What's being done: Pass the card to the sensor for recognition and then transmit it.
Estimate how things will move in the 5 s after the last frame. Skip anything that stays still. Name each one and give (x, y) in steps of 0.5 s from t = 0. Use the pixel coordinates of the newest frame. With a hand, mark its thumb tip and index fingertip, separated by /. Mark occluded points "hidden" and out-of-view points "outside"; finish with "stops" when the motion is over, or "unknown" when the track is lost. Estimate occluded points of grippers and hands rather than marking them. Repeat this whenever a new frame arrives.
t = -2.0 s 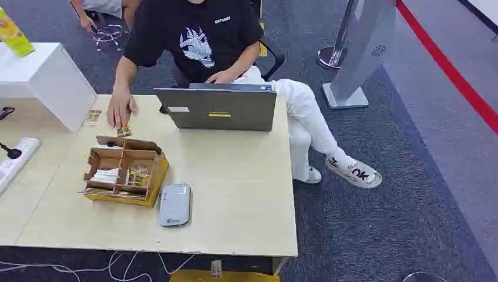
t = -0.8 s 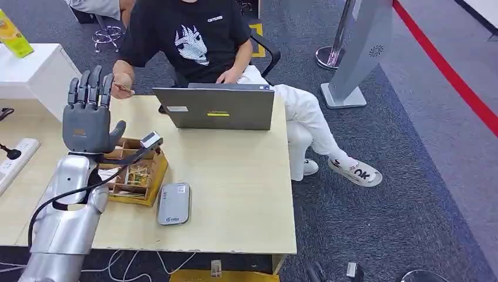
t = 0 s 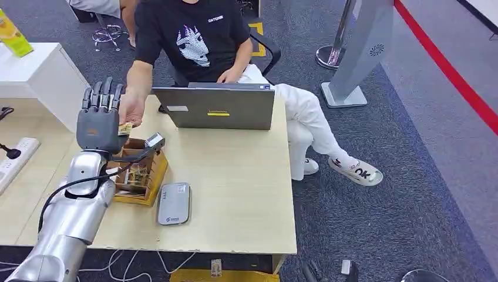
small yellow printed card: (124, 129) (126, 129) (127, 128) (124, 119) (121, 110) (131, 128) (150, 164) (169, 200) (175, 208) (179, 208) (173, 190)
left robot hand: (127, 134)/(121, 85) (128, 135)/(120, 85) (128, 134)/(120, 85) (123, 124)/(118, 92) (119, 114)/(115, 99) (130, 131)/(127, 123) (152, 166)/(148, 158) (173, 202)/(169, 192) (177, 210)/(173, 200) (180, 210)/(177, 201) (175, 192)/(172, 184)
human hand on the left: (122, 123)/(128, 127) (124, 123)/(130, 127) (127, 123)/(132, 127) (119, 113)/(124, 118) (112, 103)/(117, 109) (104, 106)/(106, 113) (97, 118)/(92, 125) (89, 130)/(79, 137) stops

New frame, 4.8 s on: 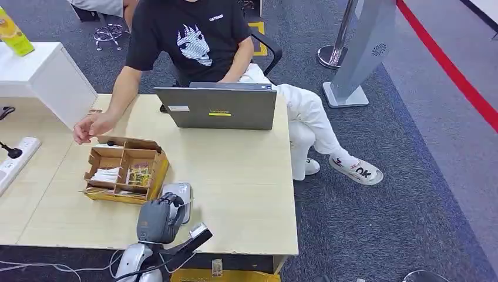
small yellow printed card: (181, 206) (161, 166) (114, 111) (105, 101) (100, 94) (110, 99) (120, 103) (124, 104) (122, 102) (133, 115) (134, 119)
left robot hand: (182, 208)/(179, 199) (165, 168)/(161, 160) (112, 114)/(107, 106) (108, 113)/(100, 99) (109, 117)/(98, 96) (131, 139)/(118, 109) (153, 160)/(139, 122) (165, 184)/(155, 142) (170, 209)/(168, 168) stops
right robot hand: outside (321, 272)/(313, 277) (309, 263)/(301, 267) (308, 262)/(300, 266) (308, 262)/(301, 266) (313, 266)/(305, 271) (319, 270)/(310, 275) outside outside outside outside
human hand on the left: (90, 133)/(79, 142) (89, 130)/(78, 136) (123, 140)/(108, 150) (112, 112)/(101, 120) (105, 90)/(97, 96) (114, 96)/(108, 102) (123, 102)/(119, 107) (125, 104)/(122, 109) (123, 103)/(120, 108) (131, 111)/(121, 116) (126, 129)/(106, 139)

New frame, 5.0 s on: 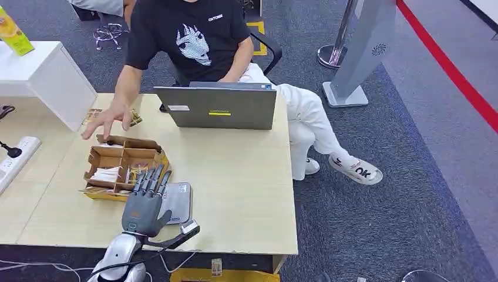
left robot hand: (170, 211)/(170, 171) (170, 211)/(170, 171) (170, 211)/(170, 171) (170, 211)/(170, 171) (170, 211)/(170, 171) (157, 212)/(150, 169) (145, 211)/(133, 167) (142, 211)/(129, 167) (137, 214)/(131, 171) (128, 211)/(127, 169) (118, 207)/(122, 166)
human hand on the left: (126, 129)/(106, 139) (124, 132)/(106, 139) (121, 136)/(106, 139) stops

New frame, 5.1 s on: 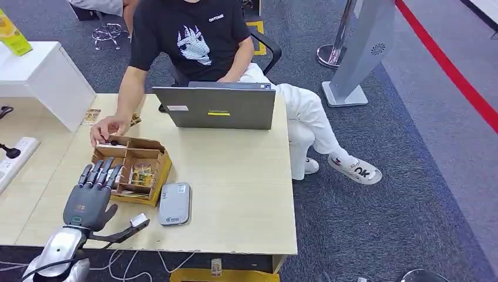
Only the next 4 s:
thin pale printed card: (134, 194) (134, 194) (134, 194) (134, 194) (136, 192) (135, 180) (126, 154) (117, 128) (109, 123)
left robot hand: (116, 206)/(121, 166) (126, 203)/(131, 164) (133, 202)/(138, 163) (136, 200)/(138, 169) (137, 196)/(137, 178) (131, 184)/(131, 175) (120, 159)/(120, 151) (110, 135)/(108, 127) (105, 128)/(103, 120)
human hand on the left: (117, 136)/(106, 139) (117, 135)/(105, 139) (117, 135)/(105, 139) (117, 135)/(105, 139) (117, 134)/(106, 139) (117, 134)/(106, 138) (116, 133)/(105, 137) (115, 132)/(103, 136) (110, 118)/(110, 123)

